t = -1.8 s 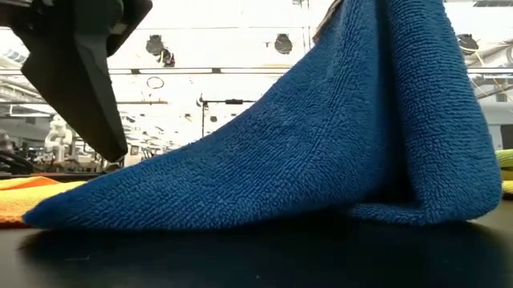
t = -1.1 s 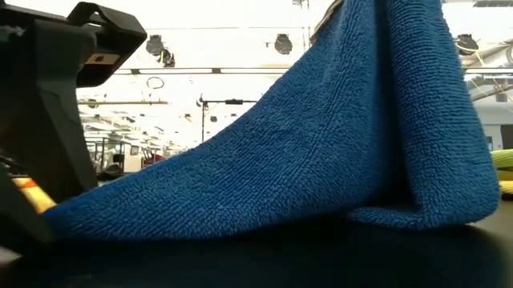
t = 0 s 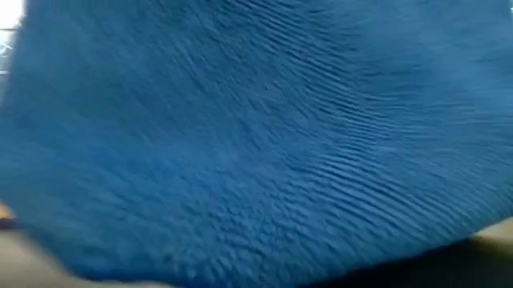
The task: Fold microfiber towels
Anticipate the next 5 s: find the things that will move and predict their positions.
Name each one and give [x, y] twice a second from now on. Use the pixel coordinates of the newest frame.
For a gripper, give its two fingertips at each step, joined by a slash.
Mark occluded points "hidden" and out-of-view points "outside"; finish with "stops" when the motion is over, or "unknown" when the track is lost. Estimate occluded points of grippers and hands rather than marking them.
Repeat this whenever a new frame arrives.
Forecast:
blue microfiber towel: [261, 132] [261, 132] [278, 107] [256, 68] [239, 85] [285, 164] [286, 163] [290, 164] [298, 168] [304, 185] [306, 190]
left gripper: outside outside outside outside outside [189, 104]/[195, 102] [199, 124]/[205, 122] [191, 131]/[197, 128] [184, 143]/[191, 140] [189, 147]/[199, 143] [214, 141]/[222, 136]
right gripper: outside outside outside outside outside [365, 125]/[362, 120] [357, 141]/[353, 136] [378, 148]/[374, 144] [403, 162]/[398, 158] [424, 172]/[414, 171] [405, 160]/[396, 158]

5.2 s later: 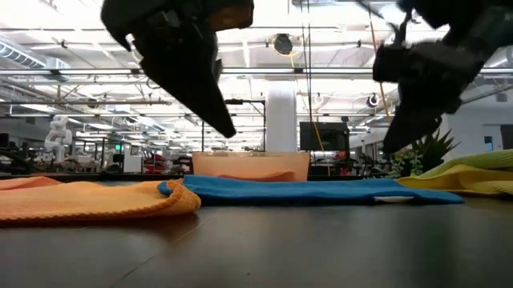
blue microfiber towel: [306, 190] [306, 190] [306, 190] [306, 190] [306, 190] [306, 190] [308, 190] [310, 189] [316, 185] [330, 176] [335, 171]
left gripper: [228, 138]/[235, 133] [281, 99]/[290, 88] [325, 57]/[329, 54] [329, 50]/[328, 54] [306, 92]/[316, 82] [305, 115]/[316, 107] [312, 131]/[322, 123] [323, 141]/[332, 133] [335, 141]/[342, 135] [346, 128]/[352, 123] [351, 123]/[356, 117]
right gripper: [389, 154]/[383, 149] [384, 157]/[378, 152] [380, 160]/[375, 155] [380, 165]/[375, 160] [385, 172]/[379, 168] [393, 181]/[385, 177] [390, 182]/[382, 178] [381, 176]/[374, 173] [371, 161]/[366, 158] [362, 132]/[357, 127] [365, 127]/[358, 116]

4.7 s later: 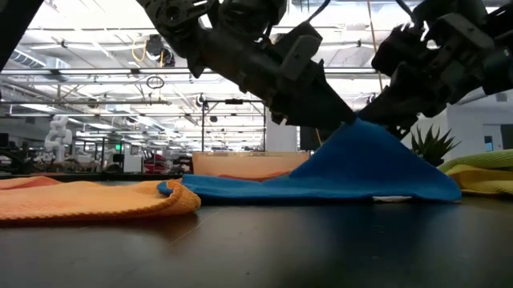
blue microfiber towel: [335, 172] [334, 170] [334, 168] [332, 168] [330, 168] [329, 168] [325, 167] [320, 153] [320, 126] [319, 99] [313, 99]
left gripper: [351, 123]/[356, 118] [351, 122]/[357, 117] [352, 121]/[357, 115] [349, 122]/[355, 116] [346, 124]/[352, 119] [343, 126]/[349, 121] [340, 128]/[346, 123] outside outside outside outside
right gripper: [358, 121]/[354, 115] [370, 131]/[361, 117] [382, 140]/[367, 118] [397, 150]/[382, 130] [412, 159]/[399, 144] [427, 168]/[415, 158] [417, 161]/[411, 153] outside outside outside outside

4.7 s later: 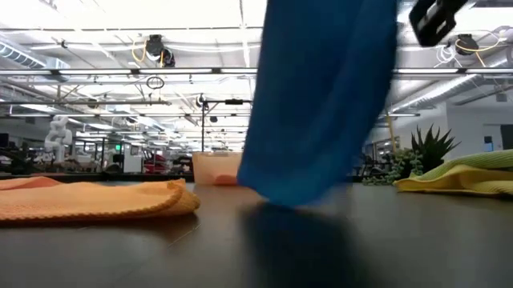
blue microfiber towel: [319, 88] [310, 106] [300, 125] [297, 141] [295, 153] [295, 158] [297, 171] [293, 190] stops
left gripper: outside outside [271, 18]/[275, 11] [267, 56]/[271, 50] [259, 111]/[264, 105] [248, 123]/[252, 117] [234, 128]/[240, 123] [232, 138]/[241, 130] [238, 158]/[253, 151] [236, 179]/[261, 175] [242, 183]/[262, 181]
right gripper: outside outside [363, 31]/[361, 26] [349, 59]/[347, 54] [329, 101]/[327, 96] [337, 130]/[334, 124] [353, 150]/[348, 144] [344, 154]/[338, 146] [339, 170]/[328, 160] [355, 185]/[340, 177] [356, 188]/[346, 182]

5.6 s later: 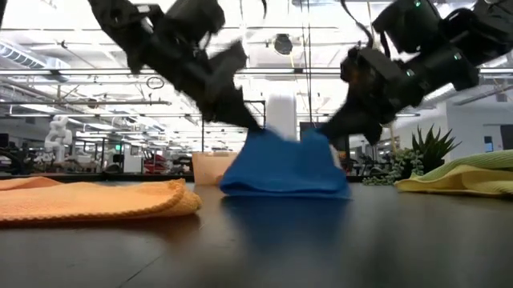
blue microfiber towel: [286, 166] [270, 118] [255, 138] [244, 155] [247, 165] [248, 169] [248, 169] [253, 169] stops
left gripper: [258, 133]/[263, 130] [238, 85]/[242, 81] [226, 114]/[230, 111] [216, 136]/[220, 133] [214, 126]/[219, 123] [219, 120]/[225, 117] [235, 107]/[240, 105] [238, 105]/[243, 102] [219, 78]/[223, 72] [190, 132]/[196, 124] [155, 158]/[160, 151]
right gripper: [318, 135]/[315, 130] [308, 95]/[305, 91] [288, 120]/[285, 116] [274, 136]/[270, 132] [280, 123]/[274, 119] [276, 118]/[269, 114] [268, 154]/[260, 150] [277, 164]/[270, 162] [263, 99]/[258, 94] [284, 77]/[281, 70] [291, 78]/[289, 70]

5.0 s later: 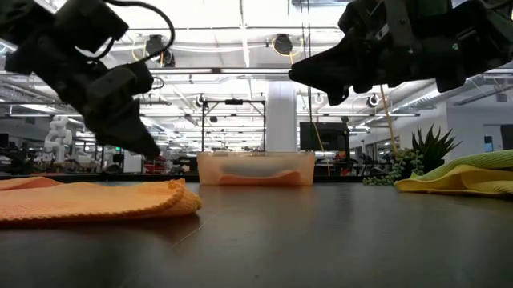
orange microfiber towel: [90, 201] [90, 201] [90, 201] [90, 201] [90, 201] [90, 201] [90, 201] [86, 200] [81, 195] [85, 190] [104, 195]
left gripper: [155, 158]/[160, 151] [163, 98]/[168, 94] [137, 97]/[143, 94] [103, 66]/[107, 63] outside outside outside outside outside outside outside
right gripper: [291, 78]/[289, 70] [285, 80]/[284, 72] [287, 94]/[285, 87] [286, 90]/[284, 84] [287, 95]/[285, 89] [287, 107]/[285, 102] [284, 117]/[281, 111] [282, 119]/[279, 113] [252, 120]/[249, 113] [220, 150]/[216, 144] [216, 163]/[212, 156]

